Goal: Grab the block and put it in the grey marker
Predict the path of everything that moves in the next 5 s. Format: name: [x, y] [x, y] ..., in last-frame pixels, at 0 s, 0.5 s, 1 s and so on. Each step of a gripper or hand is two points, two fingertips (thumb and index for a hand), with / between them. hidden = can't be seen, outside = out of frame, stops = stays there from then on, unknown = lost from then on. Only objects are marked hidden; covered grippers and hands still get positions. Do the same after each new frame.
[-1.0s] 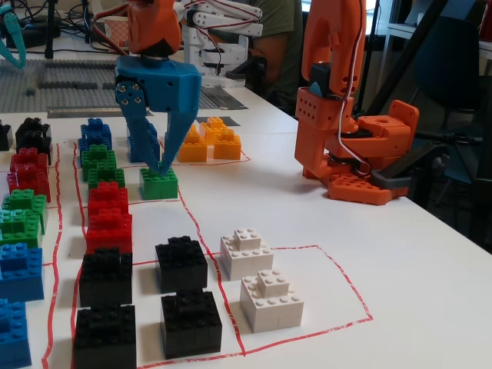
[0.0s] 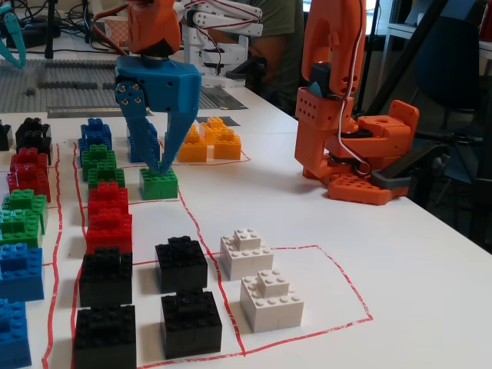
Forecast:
green block: [158, 181] [158, 181] [158, 181] [158, 181] [158, 181] [158, 181] [158, 181] [157, 181] [158, 178] [181, 157] [177, 112]
gripper: [159, 174]/[159, 174] [162, 176]/[162, 176] [165, 160]/[159, 160] [170, 152]/[138, 153] [189, 156]/[157, 158] [184, 157]/[152, 159] [183, 169]/[151, 172] [175, 185]/[143, 187] [171, 188]/[146, 190] [194, 157]/[170, 159] [187, 118]/[164, 118]

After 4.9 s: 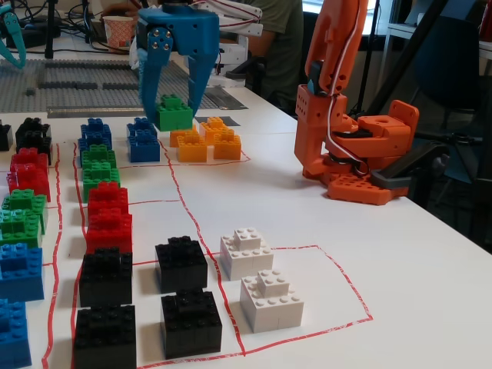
green block: [174, 113] [191, 108] [202, 108] [210, 111] [214, 112] stops
black block: [35, 148] [35, 148] [35, 148] [35, 148] [35, 148] [35, 148] [35, 148] [35, 148] [39, 148] [47, 148] [47, 149]
human hand: outside outside outside outside outside outside outside outside outside [1, 97]/[13, 95] [30, 102]/[46, 120]
gripper: [187, 123]/[163, 123] [194, 101]/[174, 100] [209, 104]/[192, 102] [218, 105]/[203, 104] [224, 116]/[210, 116] [240, 119]/[214, 119] [236, 116]/[200, 117] [190, 91]/[188, 91] [174, 122]/[174, 122] [179, 150]/[179, 150] [177, 157]/[177, 157]

